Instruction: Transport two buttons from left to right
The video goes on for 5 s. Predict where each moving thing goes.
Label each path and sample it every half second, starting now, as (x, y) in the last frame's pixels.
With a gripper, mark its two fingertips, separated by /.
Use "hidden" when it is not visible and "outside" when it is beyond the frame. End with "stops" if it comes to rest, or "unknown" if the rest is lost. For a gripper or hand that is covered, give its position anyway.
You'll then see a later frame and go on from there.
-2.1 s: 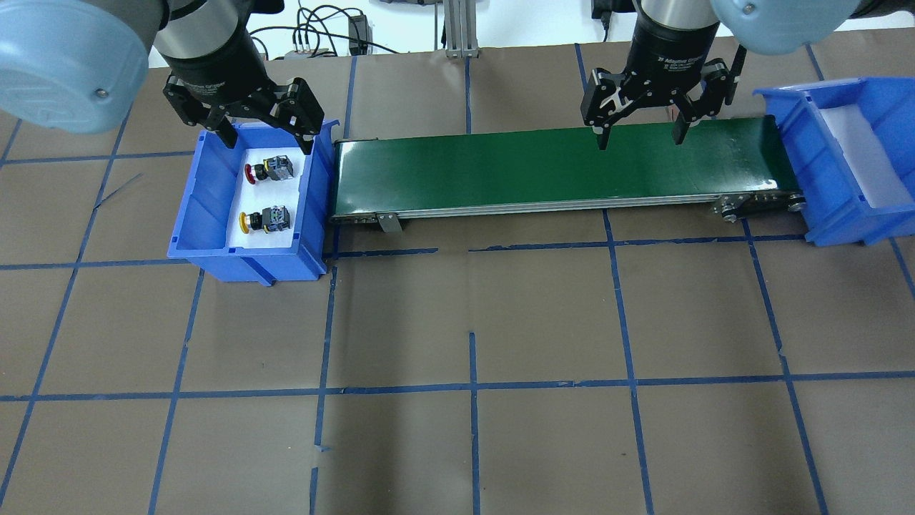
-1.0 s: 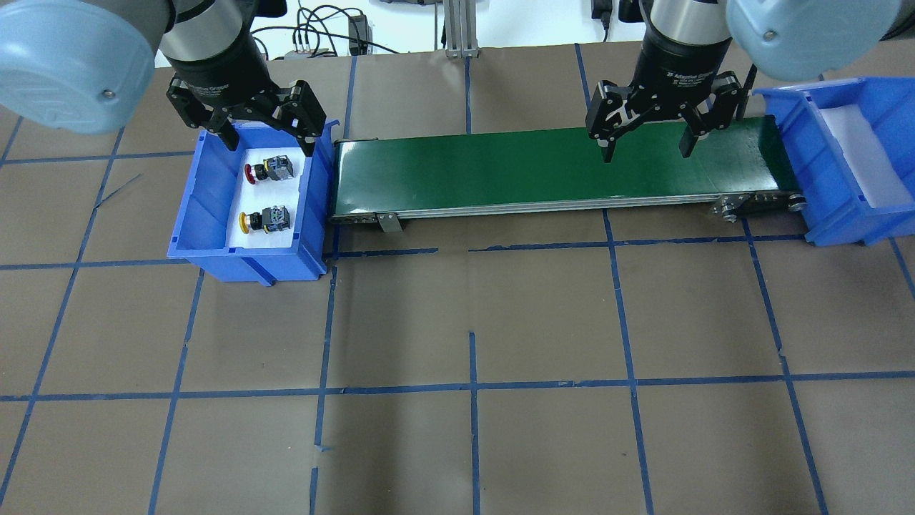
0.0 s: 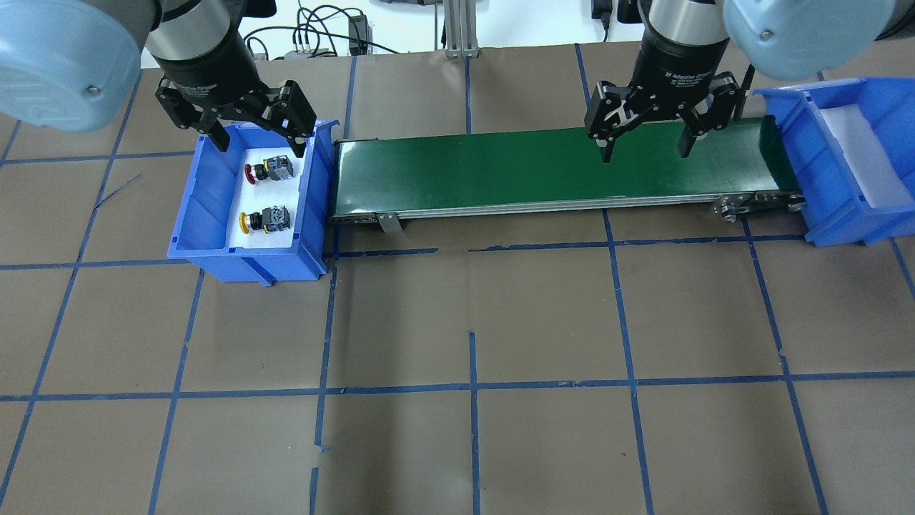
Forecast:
yellow push button: (266, 220) (266, 220) (266, 220) (266, 220) (266, 220) (265, 220) (263, 219) (251, 202) (242, 162) (315, 153) (394, 147)
robot's left gripper: (230, 146)/(299, 151) (210, 145)/(279, 149) (170, 144)/(228, 159) (217, 148)/(257, 172) (247, 169)/(276, 196) (256, 191)/(281, 216) (264, 204)/(285, 225) (259, 192)/(272, 205) (245, 149)/(267, 159) (321, 121)/(349, 122) (385, 135)/(411, 131)

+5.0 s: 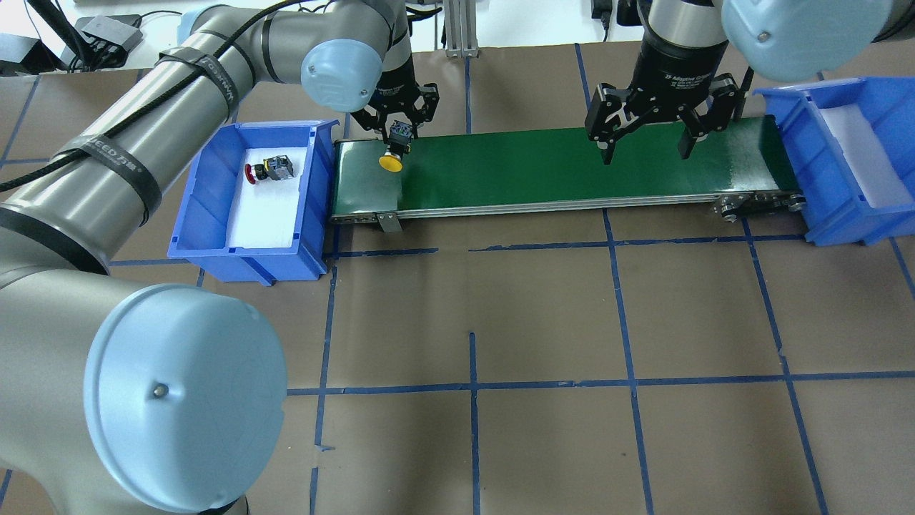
yellow push button: (396, 147) (405, 164) (409, 168) (416, 168) (423, 168) (431, 167) (439, 166) (446, 166) (454, 165) (462, 165) (467, 164)
red push button: (269, 170) (269, 170) (269, 170) (269, 170) (269, 170) (269, 170) (269, 170) (268, 170) (285, 158) (307, 142) (344, 143)
robot's left gripper: (386, 136)/(412, 132) (395, 156)/(420, 150) (380, 156)/(424, 146) (310, 123)/(365, 124) (240, 107)/(283, 126) (251, 116)/(269, 149) (271, 147)/(281, 180) (276, 164)/(280, 179) (256, 136)/(266, 147) (286, 127)/(304, 130) (346, 136)/(364, 135)

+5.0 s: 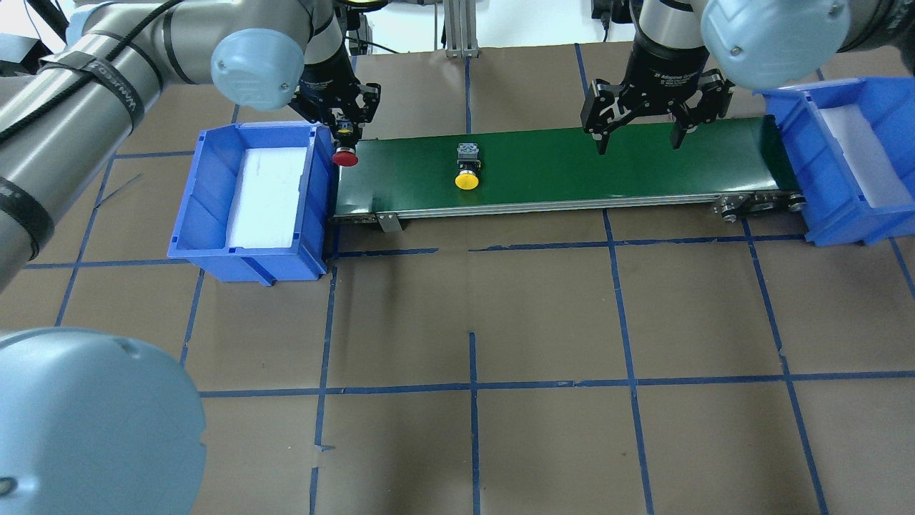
yellow push button: (467, 164) (476, 164) (484, 164) (491, 164) (498, 163) (507, 163) (514, 163) (521, 162) (528, 162) (534, 162) (541, 161)
red push button: (345, 143) (359, 152) (373, 161) (380, 163) (388, 163) (396, 163) (403, 162) (410, 162) (416, 162) (423, 162) (429, 161)
robot's left gripper: (346, 136)/(365, 135) (355, 149)/(374, 149) (327, 130)/(381, 128) (273, 117)/(342, 115) (259, 158)/(329, 157) (253, 156)/(322, 155) (248, 158)/(318, 157) stops
robot's right gripper: (604, 149)/(671, 145) (604, 150)/(671, 145) (604, 150)/(671, 145) (604, 149)/(671, 145) (605, 148)/(672, 143) (610, 146)/(677, 143) (611, 150)/(677, 148) (610, 152)/(676, 149) (610, 147)/(675, 144) (601, 141)/(662, 139) (573, 138)/(627, 135)

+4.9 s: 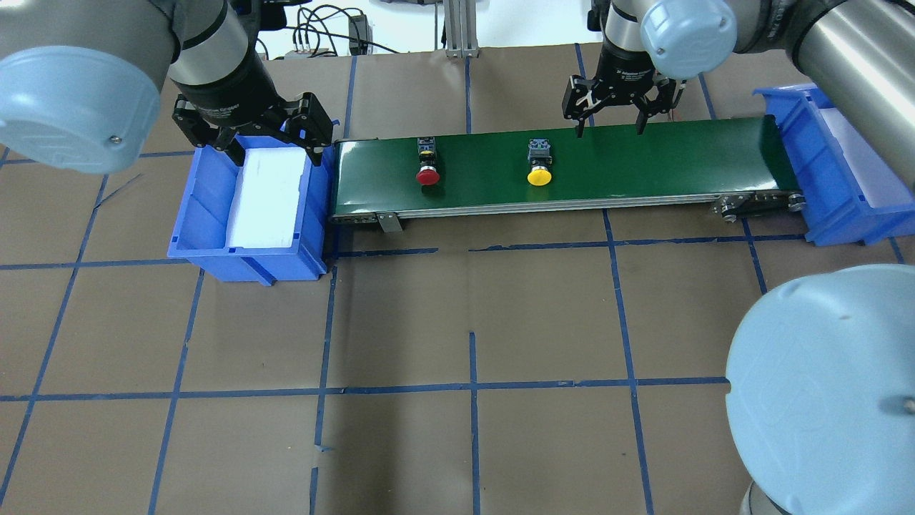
yellow push button: (539, 162) (545, 160) (552, 160) (559, 160) (575, 155) (602, 140) (629, 125) (674, 113) (759, 107) (843, 101) (852, 115)
red push button: (427, 162) (434, 160) (440, 160) (446, 160) (454, 160) (461, 160) (467, 159) (474, 159) (480, 158) (486, 157) (493, 157)
robot's right gripper: (582, 135)/(637, 132) (558, 153)/(610, 150) (553, 154)/(604, 153) (550, 155)/(598, 155) (553, 153)/(595, 153) (563, 148)/(585, 148) (575, 129)/(598, 128) (679, 88)/(703, 86) (786, 63)/(811, 59) (840, 80)/(864, 75) (844, 103)/(866, 99)

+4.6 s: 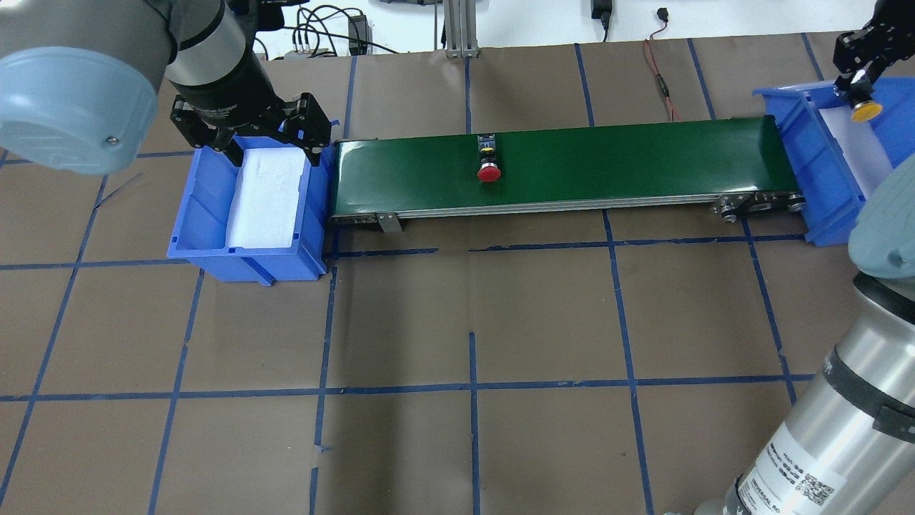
yellow push button: (859, 100) (850, 118) (842, 136) (838, 139) (838, 139) (838, 139) (838, 139) (838, 139) (838, 139) (838, 139) hidden
red push button: (488, 157) (495, 157) (502, 157) (507, 157) (514, 157) (520, 156) (525, 156) (533, 155) (539, 154) (544, 154) (553, 154)
robot's right gripper: (845, 85)/(868, 80) (841, 107)/(863, 103) (841, 117)/(867, 113) (846, 97)/(898, 88) (802, 61)/(854, 47) (749, 55)/(802, 40) (700, 55)/(754, 40) (651, 61)/(705, 46) (616, 77)/(670, 65) (576, 102)/(629, 95) (540, 118)/(590, 109)

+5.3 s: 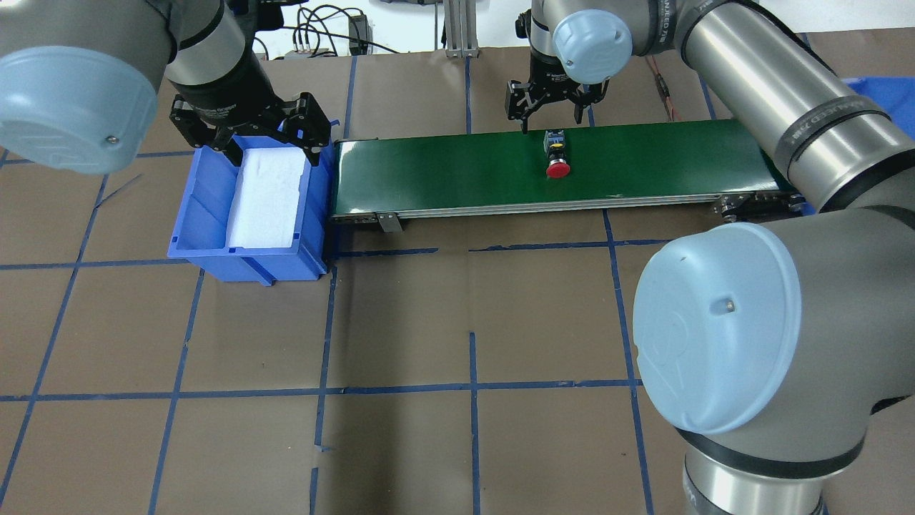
red push button: (556, 154) (563, 153) (592, 143) (665, 122) (778, 90) (853, 89) (878, 101) (849, 115) (837, 119) stops
robot's right gripper: (529, 130)/(578, 121) (542, 144)/(588, 135) (577, 136)/(597, 132) (645, 102)/(665, 100) (788, 65)/(809, 60) (879, 76)/(900, 70) (865, 82)/(883, 75) (843, 98)/(861, 92) (838, 89)/(884, 71) (791, 76)/(839, 56) (696, 87)/(753, 69)

